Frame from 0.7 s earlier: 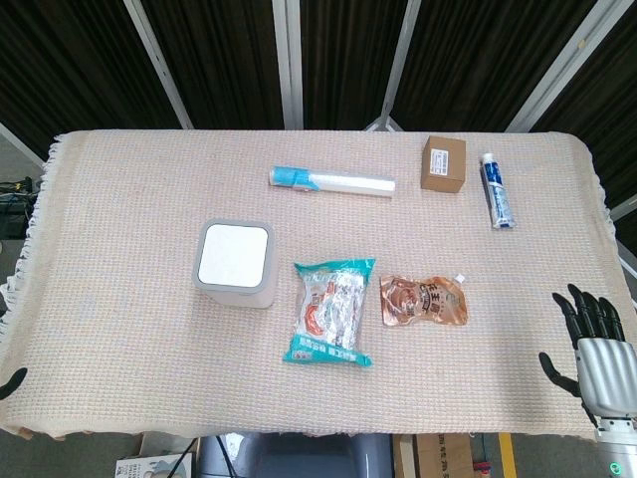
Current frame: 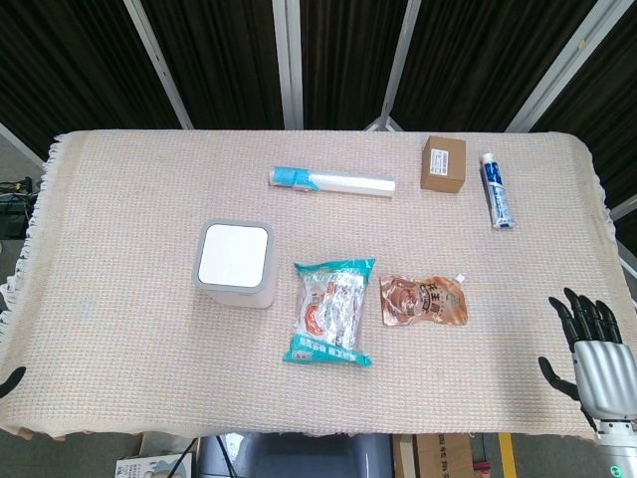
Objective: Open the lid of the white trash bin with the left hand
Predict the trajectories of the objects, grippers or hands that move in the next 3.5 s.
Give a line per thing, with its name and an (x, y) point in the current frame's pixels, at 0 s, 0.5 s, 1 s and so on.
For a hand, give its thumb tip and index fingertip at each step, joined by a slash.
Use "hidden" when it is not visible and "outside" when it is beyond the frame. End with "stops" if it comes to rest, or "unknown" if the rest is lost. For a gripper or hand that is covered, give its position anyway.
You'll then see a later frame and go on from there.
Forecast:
white trash bin lid: (233, 255) (233, 255) (233, 255) (233, 255) (234, 255) (236, 255) (234, 253) (234, 226)
left hand: (24, 368)/(0, 303) (65, 335)/(60, 276) (122, 293)/(139, 254) (178, 290)/(200, 260) (201, 294)/(222, 266) (217, 297)/(237, 270) (215, 299)/(234, 267) (123, 321)/(125, 270)

